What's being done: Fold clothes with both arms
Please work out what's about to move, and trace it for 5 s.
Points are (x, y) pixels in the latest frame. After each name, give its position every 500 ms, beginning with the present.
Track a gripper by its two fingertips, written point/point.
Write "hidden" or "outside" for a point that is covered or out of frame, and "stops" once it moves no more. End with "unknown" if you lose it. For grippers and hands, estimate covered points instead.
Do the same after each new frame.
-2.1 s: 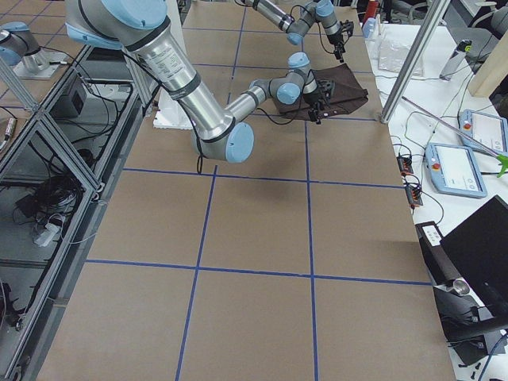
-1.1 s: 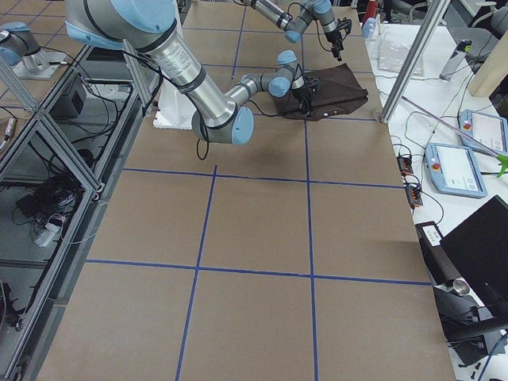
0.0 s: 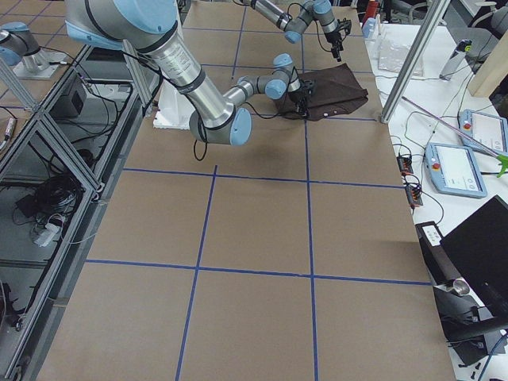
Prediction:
dark brown shirt: (321, 94) (312, 101) (304, 108) (296, 114) (291, 118) (285, 121) stops
robot's right gripper: (307, 115)/(306, 119) (306, 117)/(306, 117) (295, 119)/(295, 119) (264, 133)/(264, 133) (256, 138)/(255, 140) (249, 125)/(249, 135) (236, 122)/(238, 131) (233, 124)/(234, 130) stops

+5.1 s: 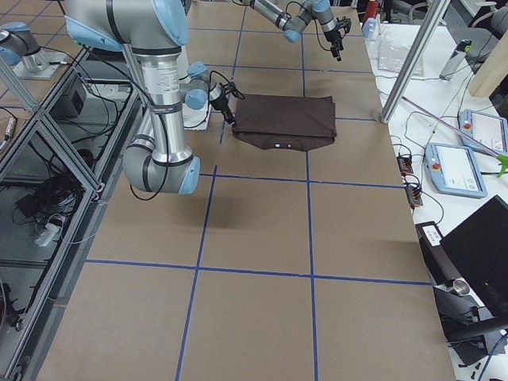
robot's left gripper: (341, 53)/(339, 63) (341, 53)/(339, 63) (341, 53)/(339, 63) (341, 53)/(339, 62) (341, 52)/(338, 62) (339, 54)/(337, 63) (316, 62)/(315, 68) (273, 76)/(274, 78) (251, 92)/(253, 92) (243, 95)/(245, 97) (239, 97)/(241, 98)
robot's right gripper: (234, 123)/(235, 126) (236, 124)/(237, 127) (239, 125)/(239, 125) (238, 132)/(238, 132) (232, 136)/(232, 137) (232, 122)/(231, 131) (239, 107)/(237, 124) (248, 112)/(244, 130) (257, 116)/(250, 133) stops

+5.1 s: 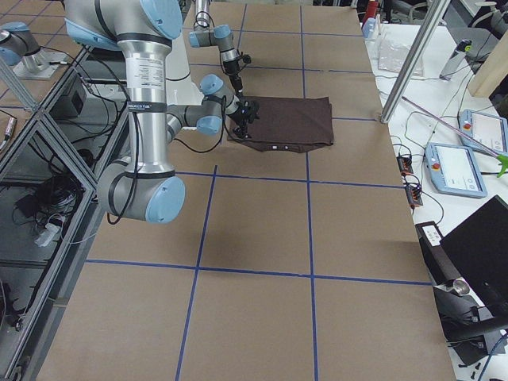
robot's right gripper: (258, 120)/(250, 137) (258, 119)/(251, 137) (258, 119)/(250, 137) (258, 120)/(251, 137) (258, 120)/(251, 138) (259, 120)/(252, 136) (253, 122)/(246, 134) (243, 131)/(236, 141) (244, 132)/(239, 140) stops

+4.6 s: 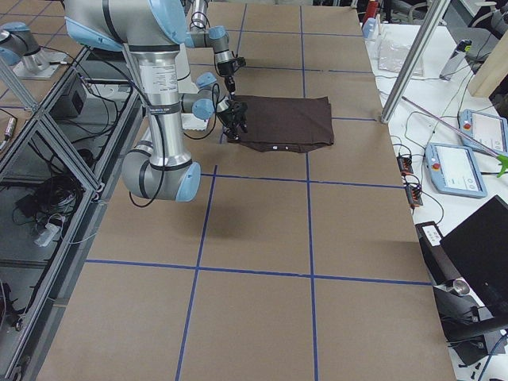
dark brown shirt: (281, 123) (281, 123) (281, 123) (281, 123) (275, 118) (269, 113) (263, 108) (267, 110) (271, 113) (278, 114) (279, 114)
robot's left gripper: (233, 101)/(233, 101) (233, 101)/(233, 101) (233, 101)/(233, 101) (233, 101)/(233, 101) (233, 100)/(234, 100) (232, 87)/(232, 87) (224, 58)/(224, 58) (244, 65)/(244, 65) (272, 73)/(272, 73) (288, 82)/(288, 82) (293, 89)/(293, 89)
robot's right gripper: (246, 133)/(240, 142) (246, 134)/(240, 142) (245, 134)/(239, 143) (244, 137)/(241, 141) (243, 137)/(243, 138) (244, 123)/(244, 124) (235, 106)/(235, 107) (245, 110)/(245, 111) (270, 116)/(270, 116) (289, 126)/(288, 126) (291, 128)/(290, 128)

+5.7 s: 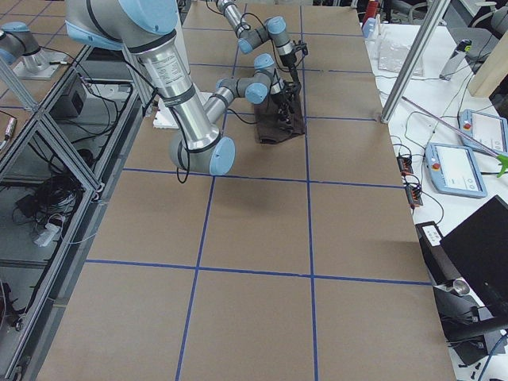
robot's right gripper: (292, 115)/(289, 123) (282, 106)/(280, 119) (276, 113)/(277, 123) (276, 122)/(279, 130) (293, 125)/(296, 132) (317, 125)/(320, 132) (322, 115)/(324, 125) (312, 113)/(311, 122) (305, 117)/(304, 123) (303, 120)/(302, 124) (305, 124)/(305, 124)

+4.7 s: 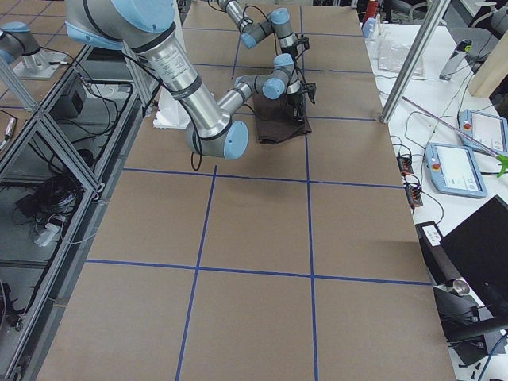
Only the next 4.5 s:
robot's left gripper: (296, 77)/(297, 83) (296, 77)/(297, 83) (296, 77)/(297, 83) (293, 80)/(295, 87) (290, 90)/(293, 96) (293, 94)/(295, 97) stops
robot's right gripper: (303, 123)/(302, 124) (307, 125)/(307, 125) (310, 127)/(309, 128) (319, 112)/(317, 122) (321, 109)/(319, 120) (321, 110)/(319, 122) (320, 112)/(319, 124) (320, 113)/(318, 125) stops

